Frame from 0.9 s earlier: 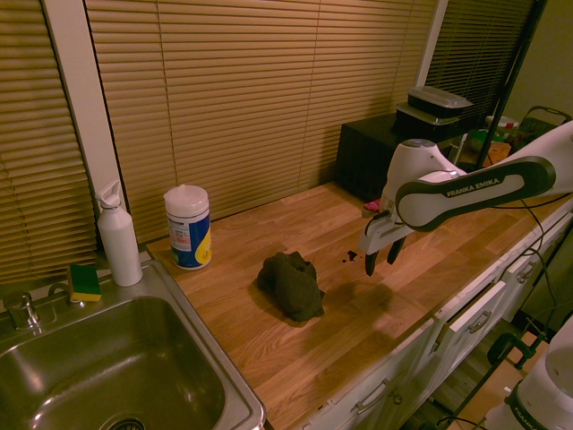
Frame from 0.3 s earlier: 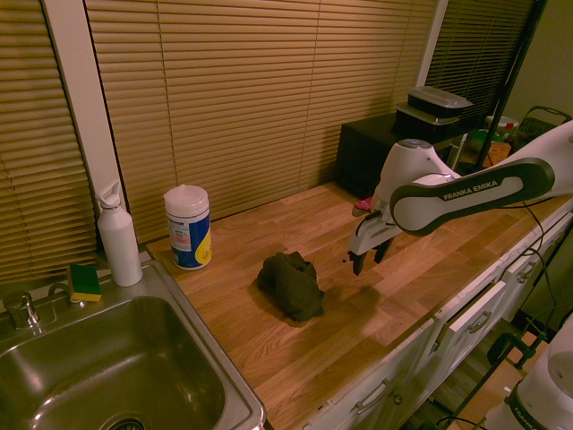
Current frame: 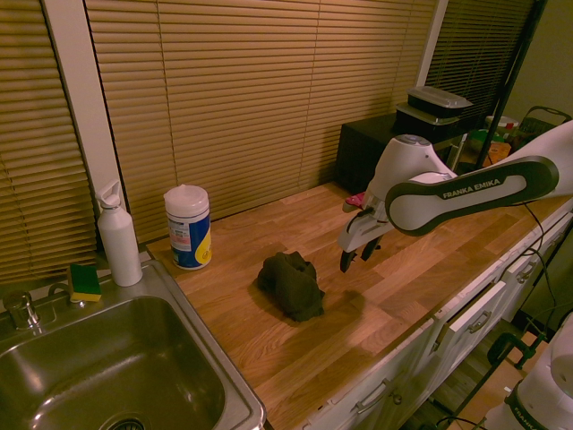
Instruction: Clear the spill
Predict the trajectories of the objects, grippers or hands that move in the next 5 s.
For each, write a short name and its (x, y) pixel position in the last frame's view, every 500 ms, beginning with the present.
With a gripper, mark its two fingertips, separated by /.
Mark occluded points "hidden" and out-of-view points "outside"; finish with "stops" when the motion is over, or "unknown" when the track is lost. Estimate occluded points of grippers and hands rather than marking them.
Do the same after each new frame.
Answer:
dark green cloth: (291, 285) (291, 285) (291, 285) (291, 285) (292, 284) (295, 280) (306, 271) (323, 259) (342, 249) (359, 242) (380, 240)
gripper: (366, 256)/(346, 267) (338, 252)/(317, 264) (308, 260)/(286, 273) (300, 265)/(276, 279) (302, 265)/(281, 277) (306, 260)/(286, 270) (311, 254)/(307, 256) (331, 247)/(328, 248) (351, 238)/(348, 239) (371, 235)/(369, 235) (395, 234)/(392, 234)

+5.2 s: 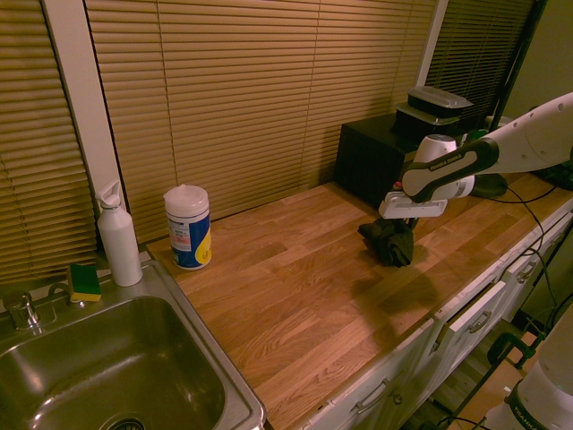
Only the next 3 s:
dark green cloth: (389, 240) (381, 247) (373, 254) (345, 265) (317, 276) (300, 284) (292, 290)
gripper: (407, 236)/(404, 237) (403, 235)/(400, 235) (376, 244)/(373, 244) (351, 256)/(348, 257) (316, 263)/(313, 264) (285, 277)/(282, 279) (277, 283)/(274, 285)

